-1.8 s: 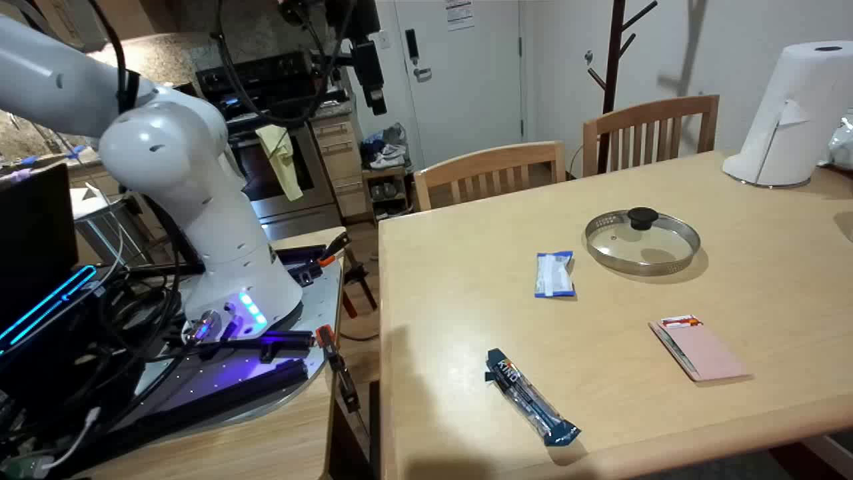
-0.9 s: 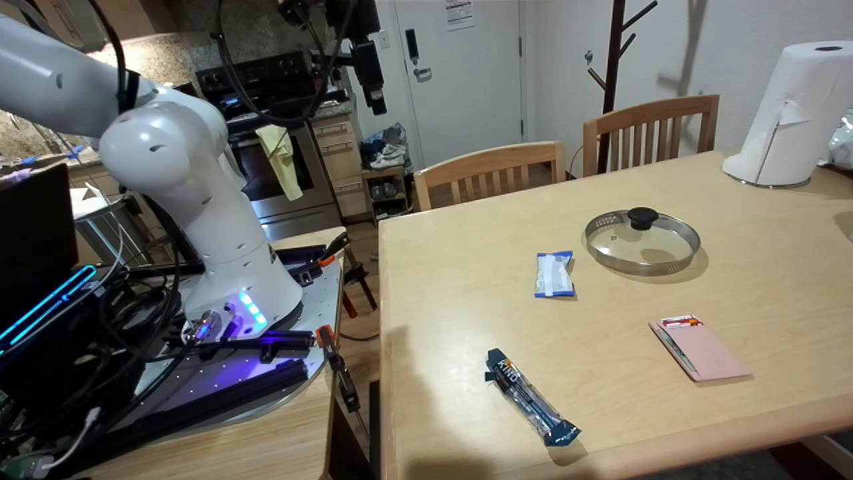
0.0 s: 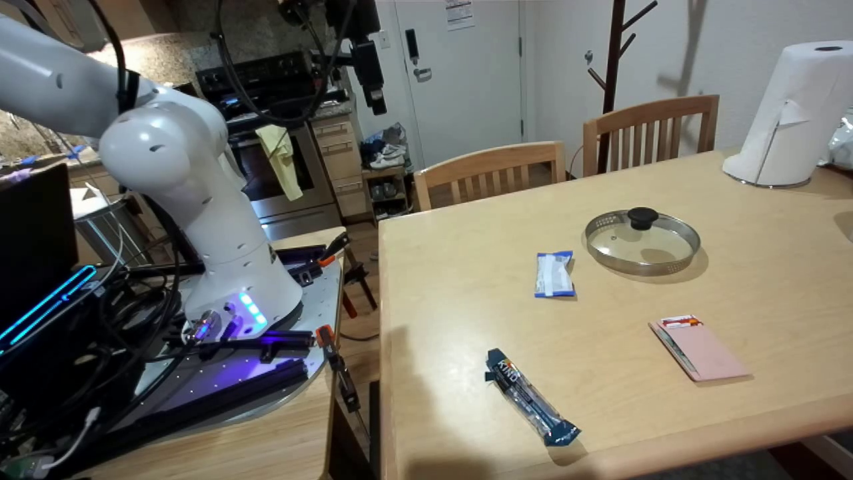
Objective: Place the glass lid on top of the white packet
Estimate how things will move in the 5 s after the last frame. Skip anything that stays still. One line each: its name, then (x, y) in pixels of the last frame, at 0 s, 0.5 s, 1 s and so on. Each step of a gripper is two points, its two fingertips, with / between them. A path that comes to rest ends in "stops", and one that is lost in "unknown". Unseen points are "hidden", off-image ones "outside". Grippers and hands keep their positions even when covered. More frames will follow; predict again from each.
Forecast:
gripper: (380, 114)/(374, 107) (380, 114)/(374, 107) (380, 114)/(374, 107) (381, 109)/(375, 102) (392, 100)/(385, 94) (417, 103)/(407, 96) (469, 108)/(452, 104) (495, 107)/(474, 106) (479, 117)/(460, 115) stops

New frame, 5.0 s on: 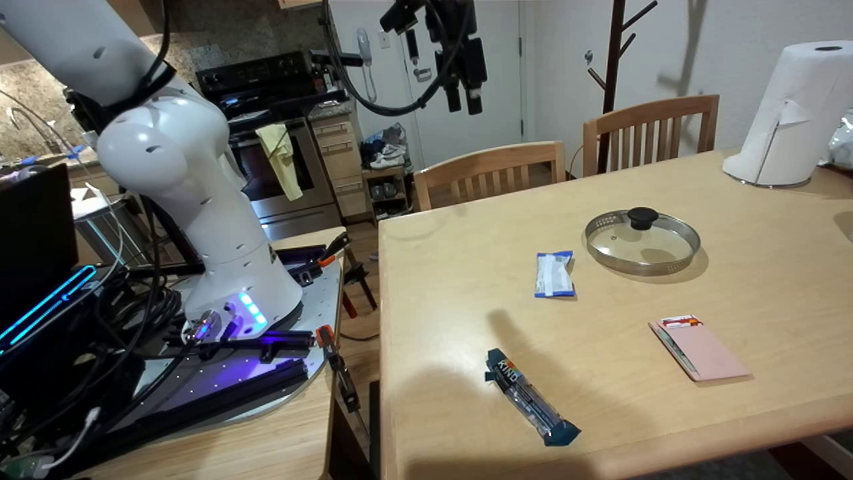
gripper: (475, 114)/(457, 112) (501, 123)/(481, 120) (517, 131)/(497, 124) (518, 129)/(499, 119) (519, 128)/(500, 118) (520, 127)/(501, 116) (525, 117)/(508, 107) (555, 105)/(536, 96) (575, 152)/(557, 139) (583, 175)/(566, 160) (587, 170)/(575, 155)

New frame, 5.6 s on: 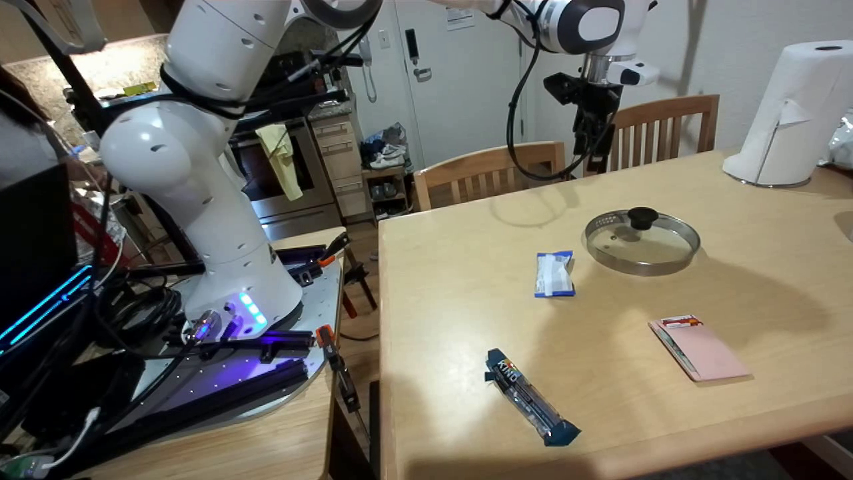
gripper: (591, 170)/(579, 155) (595, 174)/(575, 163) (599, 173)/(575, 163) (598, 171)/(575, 161) (598, 171)/(575, 161) (618, 163)/(594, 153) (639, 159)/(614, 147) (622, 156)/(600, 144) (618, 155)/(599, 140) (625, 162)/(606, 147) (607, 216)/(591, 197)

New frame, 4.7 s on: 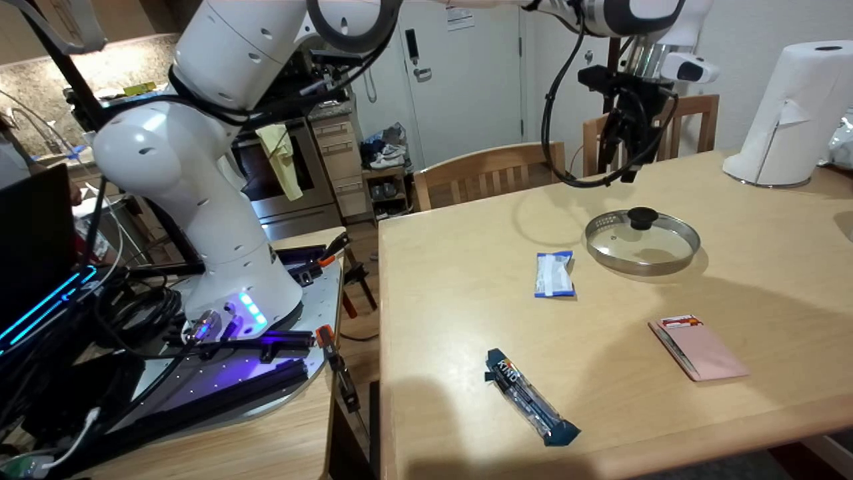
gripper: (625, 181)/(607, 164) (603, 217)/(587, 199) (607, 206)/(590, 189) (594, 205)/(578, 189) (602, 207)/(585, 190) (633, 217)/(614, 199) (637, 212)/(617, 194) (635, 214)/(616, 196) (643, 215)/(623, 196) (649, 210)/(629, 192) (654, 206)/(633, 188)

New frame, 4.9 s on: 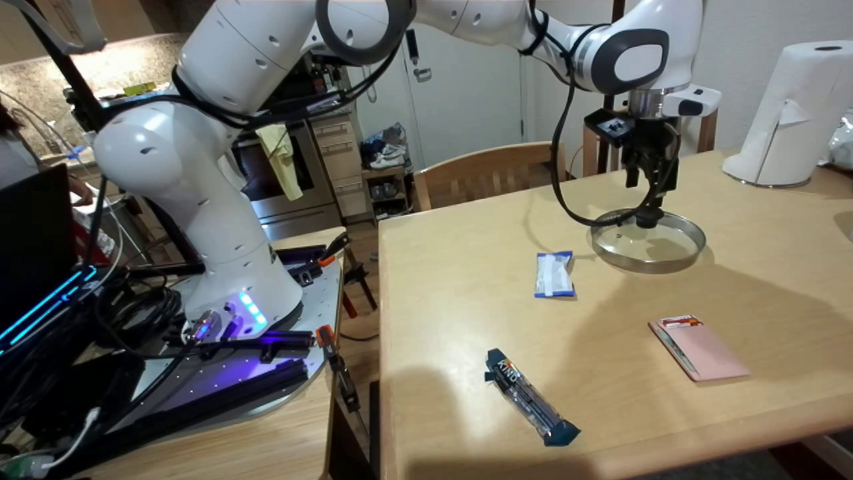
glass lid with black knob: (648, 240) (648, 240) (648, 240) (648, 240) (648, 240) (648, 240) (649, 240) (650, 240) (651, 239) (657, 234) (666, 226)
gripper: (654, 206)/(633, 188) (651, 207)/(632, 189) (650, 207)/(635, 191) (643, 206)/(628, 189) (643, 204)/(628, 187) (644, 207)/(630, 190) (639, 227)/(629, 211) (643, 228)/(636, 218) (643, 227)/(637, 218) (652, 222)/(645, 213) (666, 210)/(658, 201)

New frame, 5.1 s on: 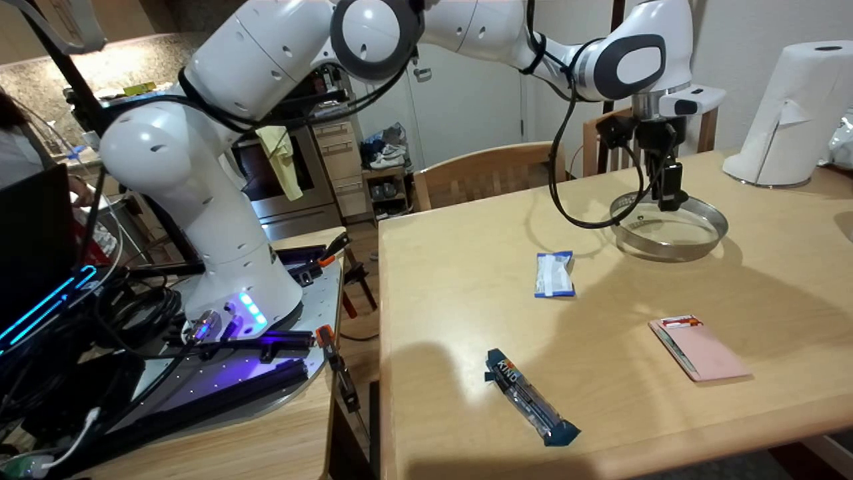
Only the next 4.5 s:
glass lid with black knob: (669, 224) (654, 220) (640, 216) (620, 227) (611, 238) (597, 246) (581, 253) (569, 258) (562, 266) (561, 270)
gripper: (667, 210)/(659, 200) (661, 203)/(654, 193) (639, 200)/(634, 189) (613, 215)/(611, 204) (605, 226)/(605, 213) (586, 234)/(589, 220) (568, 240)/(573, 227) (558, 246)/(564, 233) (549, 253)/(557, 240) (546, 250)/(556, 233)

